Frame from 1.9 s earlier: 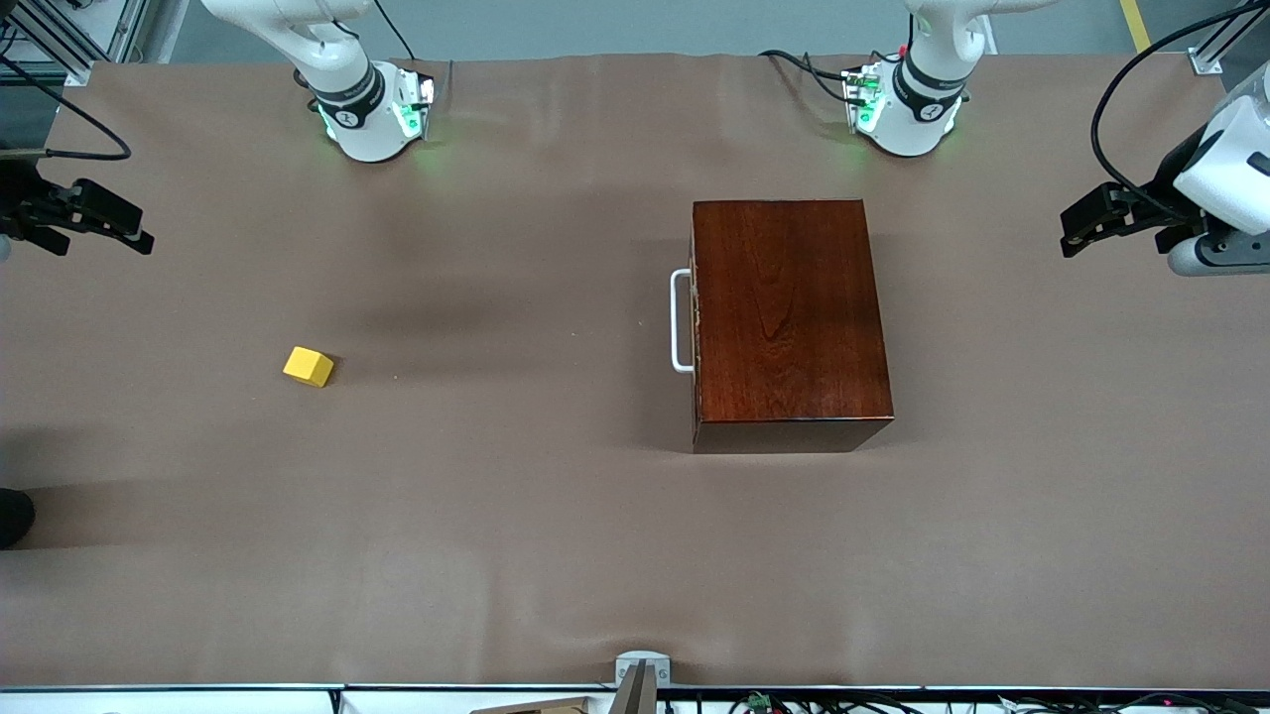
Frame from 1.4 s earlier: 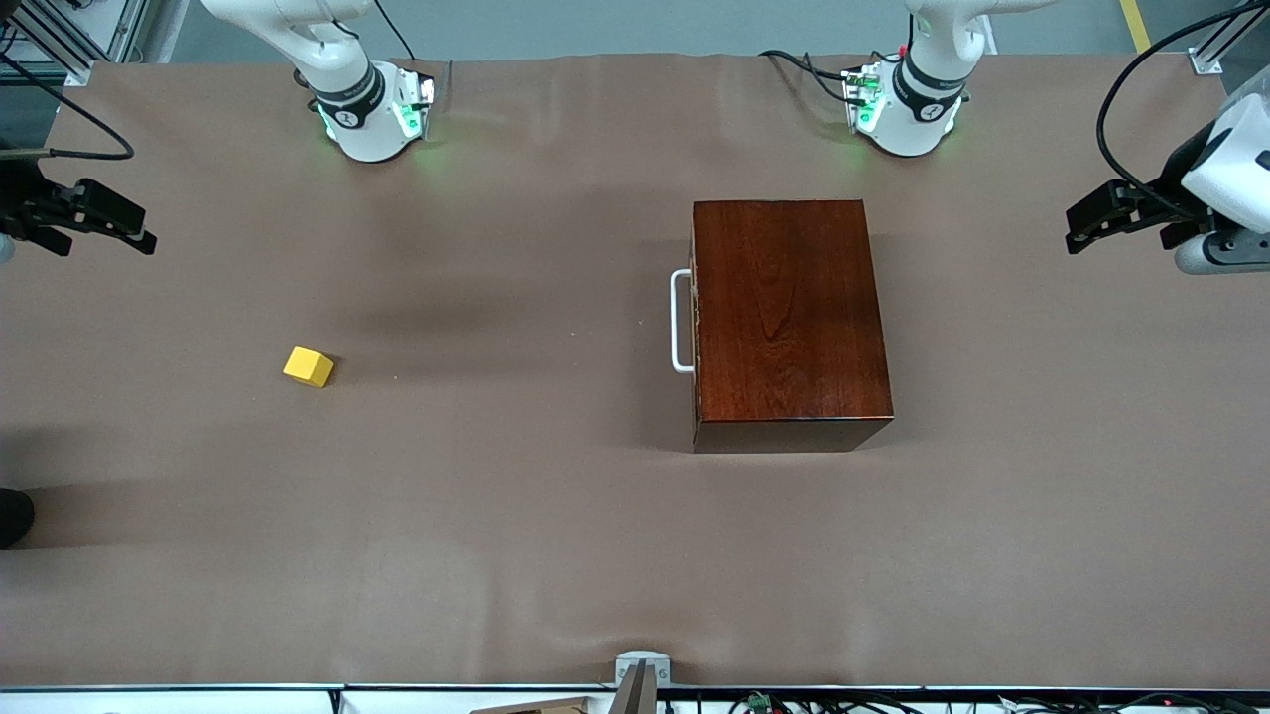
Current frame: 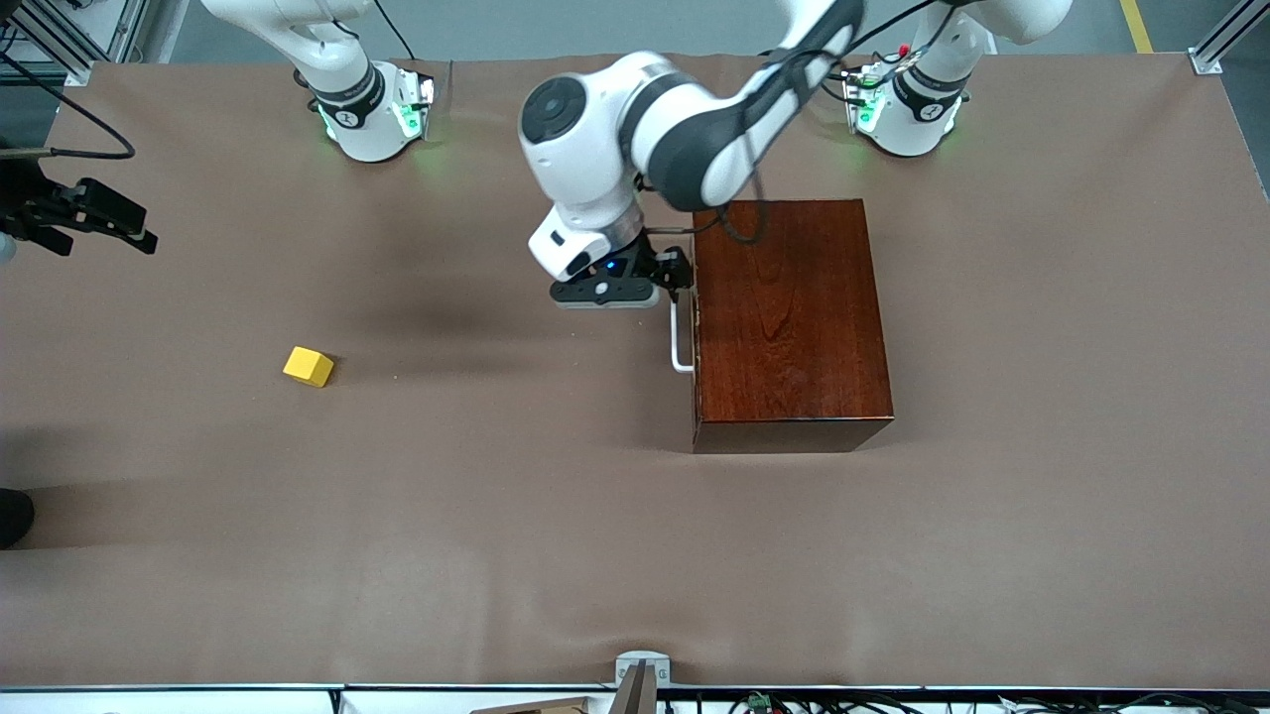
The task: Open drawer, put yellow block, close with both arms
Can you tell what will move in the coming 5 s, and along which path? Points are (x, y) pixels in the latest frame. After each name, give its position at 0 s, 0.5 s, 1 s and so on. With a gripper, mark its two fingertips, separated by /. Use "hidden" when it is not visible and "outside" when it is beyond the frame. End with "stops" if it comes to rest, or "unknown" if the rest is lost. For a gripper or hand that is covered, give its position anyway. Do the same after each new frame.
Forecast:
wooden drawer with white handle: (766, 323) (766, 323) (766, 323) (760, 323) (727, 323) (705, 323) (688, 323) stops
robot's left gripper: (612, 298)/(672, 298) (633, 321)/(686, 318) (629, 328)/(680, 324) (621, 334)/(673, 329) (580, 338)/(634, 332) (557, 337)/(612, 331) (541, 341)/(596, 332) (539, 339)/(594, 328) (565, 311)/(629, 292) (811, 318)/(891, 294) (981, 305)/(1068, 292)
robot's right gripper: (72, 248)/(150, 246) (73, 248)/(151, 246) (82, 249)/(160, 246) (85, 249)/(165, 245) (85, 249)/(164, 245) (85, 250)/(164, 246) (86, 256)/(165, 252) (92, 263)/(170, 260) (94, 262)/(172, 259) (110, 278)/(186, 274) (122, 319)/(192, 320)

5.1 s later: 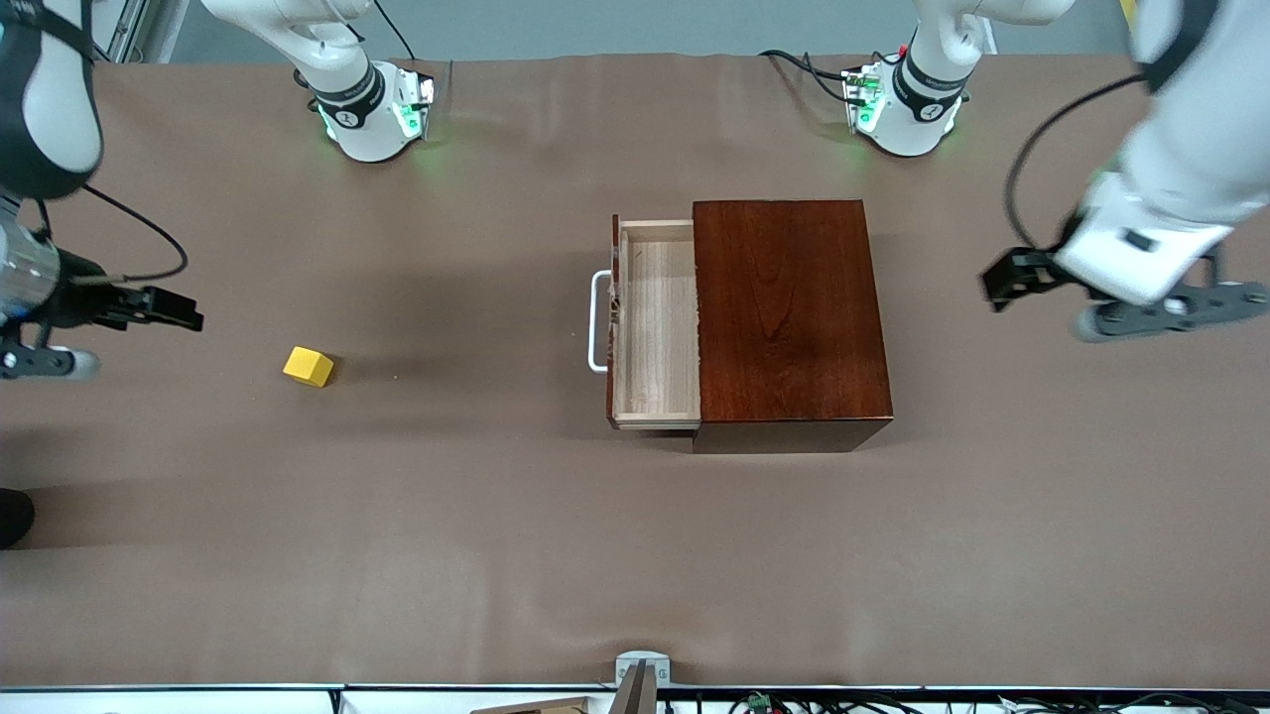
yellow block: (308, 367) (308, 367) (308, 367) (308, 367) (308, 366) (309, 362) (320, 350) (366, 312) (411, 274) (496, 256) (585, 271)
robot's left gripper: (1001, 305)/(1088, 293) (1078, 296)/(1167, 292) (1074, 257)/(1162, 255) (1069, 253)/(1158, 251) (1064, 237)/(1152, 237) stops
robot's right gripper: (128, 323)/(198, 325) (191, 348)/(250, 356) (232, 344)/(286, 354) (252, 353)/(302, 364) (259, 354)/(308, 365) (279, 355)/(314, 363) (298, 340)/(326, 347) (340, 306)/(368, 319) (391, 256)/(421, 276) (508, 217)/(534, 244) (595, 250)/(611, 281)

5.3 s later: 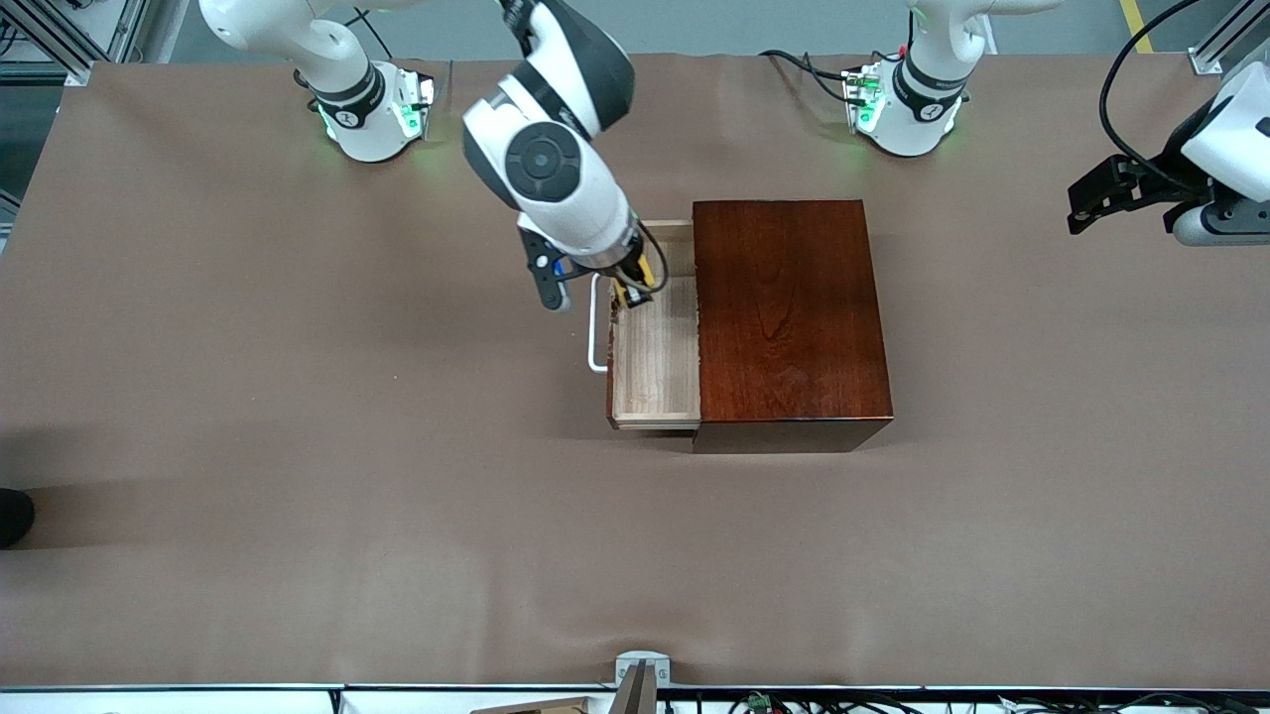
yellow block: (635, 280) (643, 286) (651, 292) stops
robot's left gripper: (1074, 227)/(1163, 226) (1076, 227)/(1164, 225) (1076, 227)/(1165, 225) (1076, 227)/(1165, 225) (1077, 227)/(1166, 225) (1070, 227)/(1159, 226) (1037, 227)/(1123, 230) (877, 260)/(957, 254) (667, 300)/(730, 272) (524, 331)/(571, 296) (494, 332)/(528, 298)
robot's right gripper: (631, 260)/(643, 292) (655, 272)/(665, 303) (657, 277)/(665, 308) (657, 271)/(667, 319) (623, 276)/(632, 337) (527, 279)/(557, 339) (336, 289)/(389, 337) (207, 268)/(275, 291) (88, 255)/(171, 250) (73, 235)/(154, 220) (50, 224)/(136, 208)

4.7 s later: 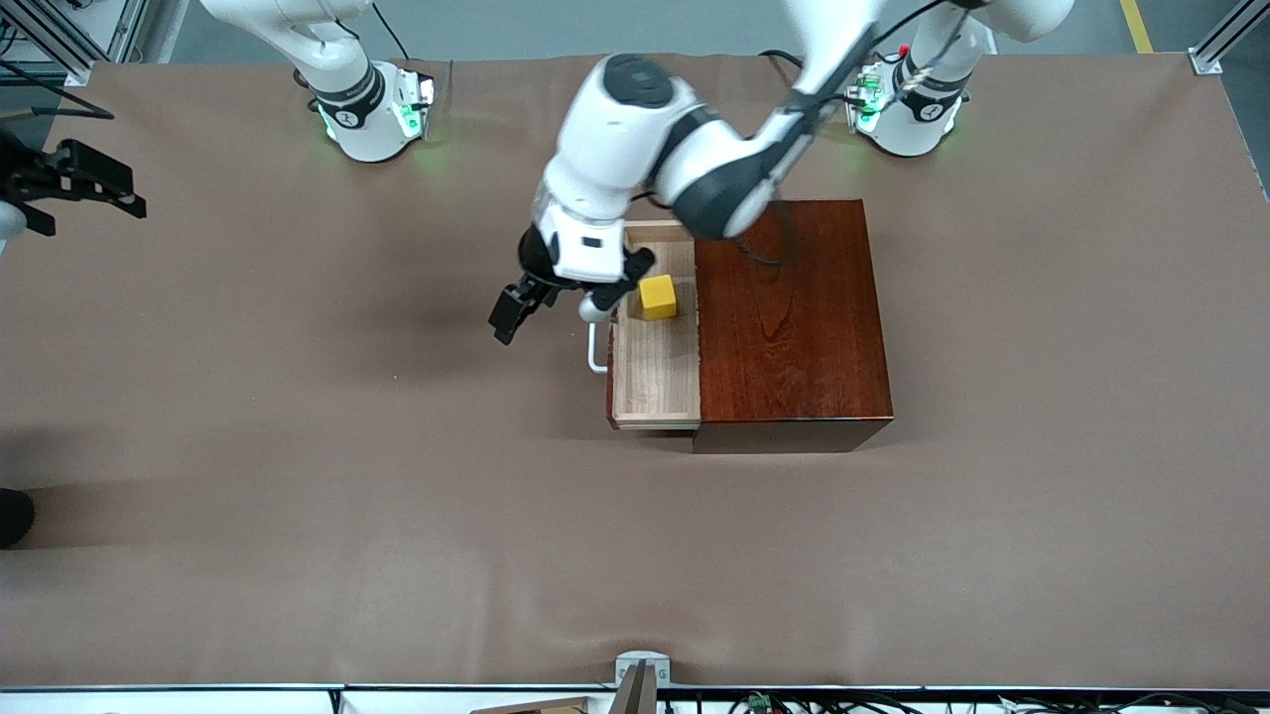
yellow block: (657, 298) (657, 298) (678, 296) (698, 296) hidden hidden hidden hidden hidden hidden hidden
wooden drawer with white handle: (685, 323) (685, 323) (708, 323) (731, 323) (754, 323) (766, 323) stops
robot's left gripper: (501, 339)/(541, 304) (512, 338)/(544, 304) (550, 349)/(578, 310) (600, 361)/(626, 318) (627, 362)/(650, 316) (645, 363)/(666, 316) (648, 368)/(668, 320) (627, 376)/(650, 328) (653, 388)/(690, 337) (835, 373)/(892, 326) (982, 322)/(1059, 296)

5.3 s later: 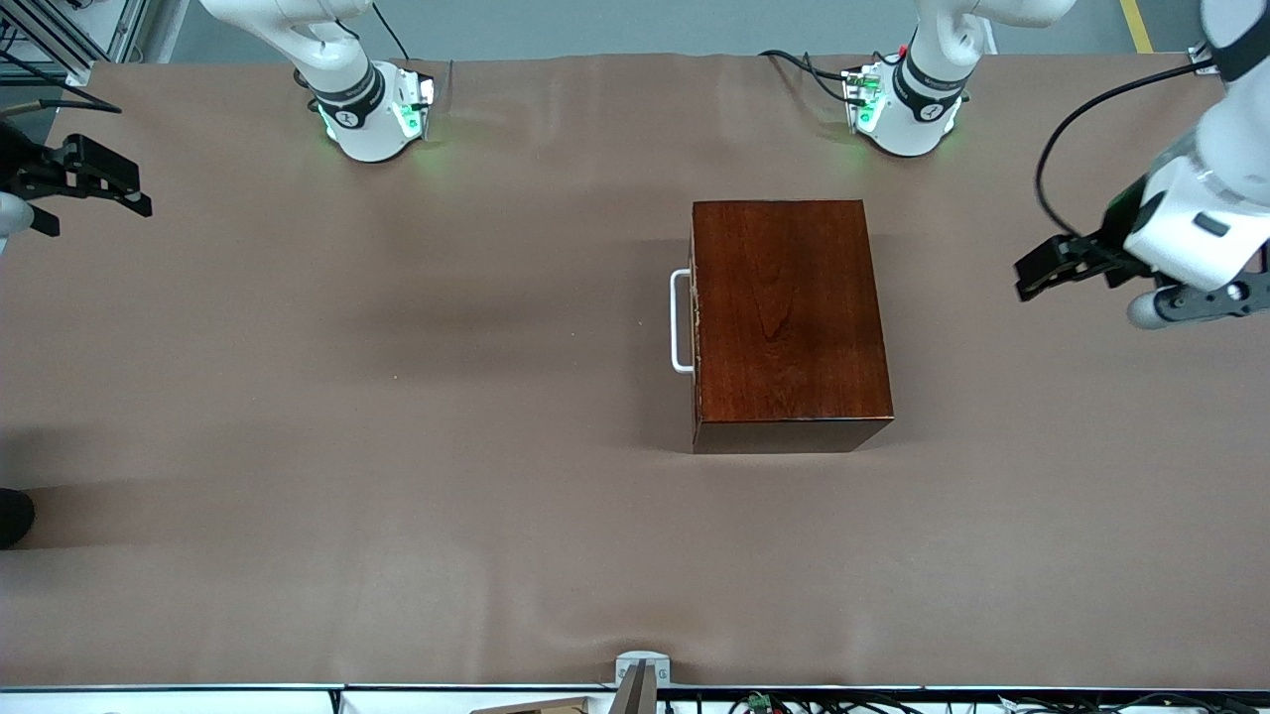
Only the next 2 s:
robot's left gripper: (1023, 294)/(1105, 282) (1036, 257)/(1118, 253) (1035, 232)/(1119, 228) (1050, 229)/(1136, 225) (1053, 232)/(1139, 227)

